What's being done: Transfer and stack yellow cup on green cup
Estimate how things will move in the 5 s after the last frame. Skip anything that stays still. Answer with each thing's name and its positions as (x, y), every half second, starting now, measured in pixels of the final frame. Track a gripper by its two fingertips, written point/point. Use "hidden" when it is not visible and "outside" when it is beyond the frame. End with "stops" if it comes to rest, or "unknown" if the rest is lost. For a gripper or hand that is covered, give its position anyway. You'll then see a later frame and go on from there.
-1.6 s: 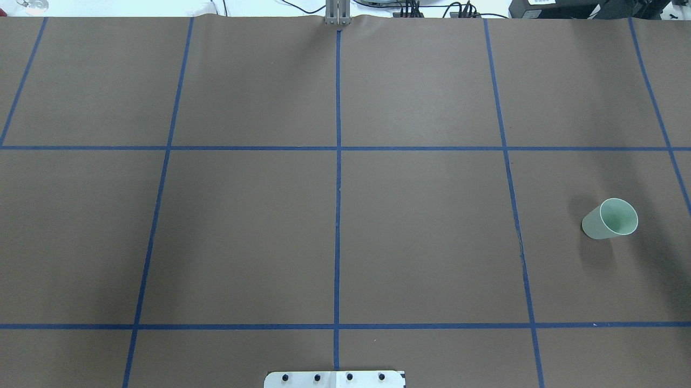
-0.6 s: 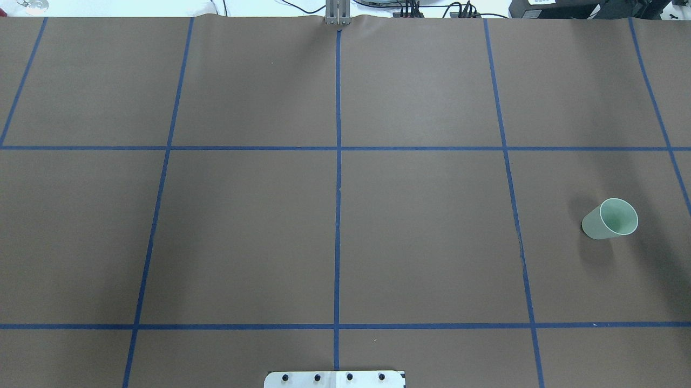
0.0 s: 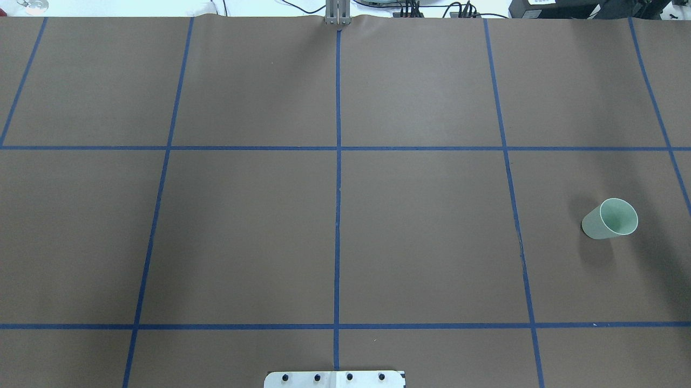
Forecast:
robot's right gripper: outside outside outside outside outside (683, 127)/outside (673, 131)/outside (668, 131)/outside stops

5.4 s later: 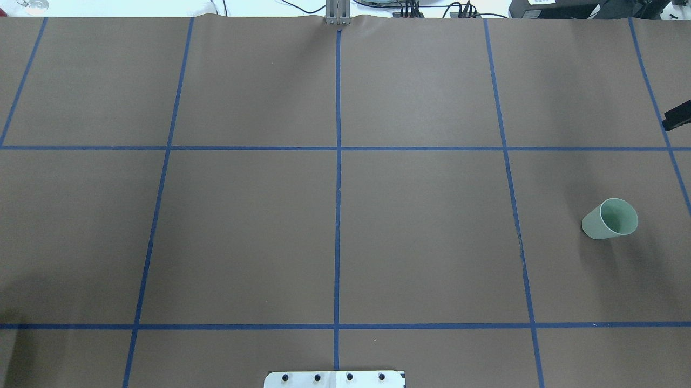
yellow cup: hidden hidden hidden hidden hidden hidden hidden (49, 95) (137, 71) (241, 82) (287, 104)
robot's left gripper: outside outside outside outside outside outside outside (46, 115)/(79, 103) (145, 80)/(176, 80) (236, 84)/(263, 99) (300, 104)/(323, 125)
robot's right gripper: (666, 126)/outside (667, 126)/outside (669, 128)/outside (669, 129)/outside (669, 132)/outside (669, 134)/outside (666, 141)/outside (664, 145)/outside (663, 145)/outside (649, 140)/outside (627, 125)/(670, 126)

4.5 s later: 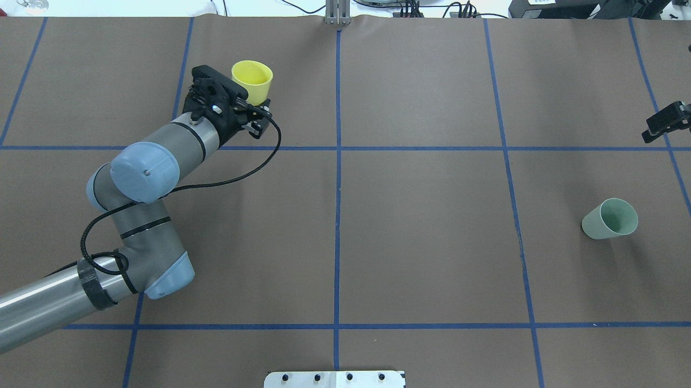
yellow cup: (252, 83) (291, 106) (329, 128) (346, 138) (353, 142) (360, 152) (368, 170) (376, 181) (379, 181) stops
robot's left gripper: (245, 86)/(271, 102) (304, 106)/(326, 126) (326, 127)/(347, 149) (342, 139)/(358, 166) (349, 137)/(364, 167) (355, 143)/(369, 172) (366, 166)/(380, 197) (375, 174)/(388, 206) (376, 173)/(390, 205) stops
robot's right gripper: (646, 139)/(690, 134) (625, 124)/(668, 126) (596, 100)/(638, 108) (533, 92)/(574, 104) (489, 110)/(530, 117) (446, 125)/(485, 128) (407, 137)/(446, 138) (390, 143)/(429, 144) (381, 157)/(421, 158) (375, 171)/(415, 173) (374, 176)/(412, 177)

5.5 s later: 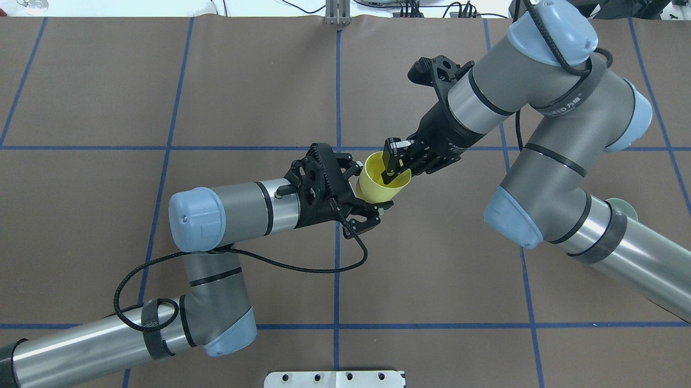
yellow cup: (383, 178) (382, 175) (385, 163) (427, 129) (487, 98) (575, 110) (624, 159) (634, 196) (639, 209) (641, 208) (642, 200)
robot's left gripper: (381, 170)/(395, 202) (381, 170)/(396, 202) (382, 157)/(399, 188) (378, 149)/(397, 182) (375, 145)/(397, 180) (353, 122)/(384, 159) (331, 108)/(363, 142) (320, 99)/(352, 131) stops
robot's right gripper: (382, 179)/(401, 179) (391, 179)/(394, 179) (395, 174)/(397, 174) (423, 152)/(425, 153) (493, 109)/(495, 110) (585, 115)/(587, 116) (637, 177)/(639, 178) (645, 215)/(647, 216) (646, 224)/(649, 224) (648, 223)/(650, 223) (650, 210)/(652, 210)

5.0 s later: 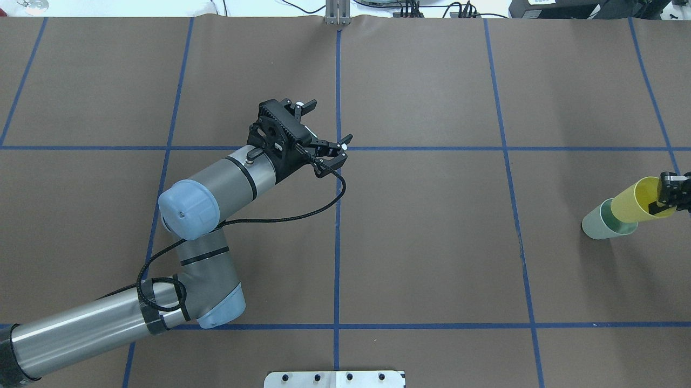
yellow cup: (642, 200) (641, 199) (638, 199) (633, 204) (617, 216) stops
robot's left gripper: (322, 104)/(354, 135) (322, 104)/(354, 136) (322, 104)/(354, 136) (322, 105)/(355, 136) (323, 104)/(356, 136) (314, 103)/(347, 134) (256, 78)/(288, 97) (150, 44)/(186, 61) (62, 42)/(103, 60) outside/(37, 48) outside
robot's right gripper: (650, 210)/(653, 211) (648, 207)/(650, 208) (646, 210)/(648, 210) (644, 213)/(646, 213) (635, 210)/(656, 218) (627, 202)/(668, 216) (627, 195)/(667, 209) (626, 184)/(667, 197) (622, 163)/(663, 176) (628, 144)/(669, 157) (646, 133)/(688, 143)

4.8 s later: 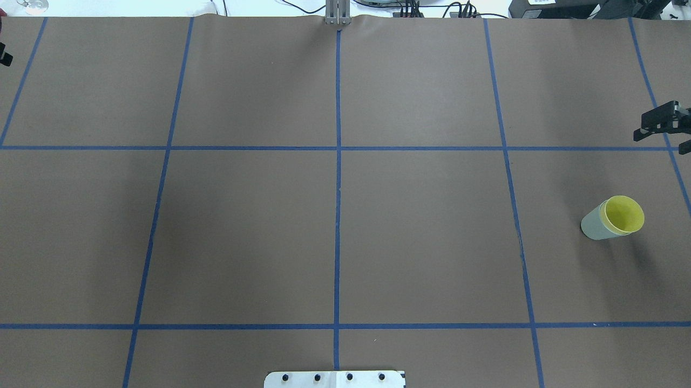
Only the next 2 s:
robot's left gripper: outside/(16, 67) outside outside outside outside
robot's right gripper: (637, 137)/(678, 149) (668, 129)/outside outside outside outside

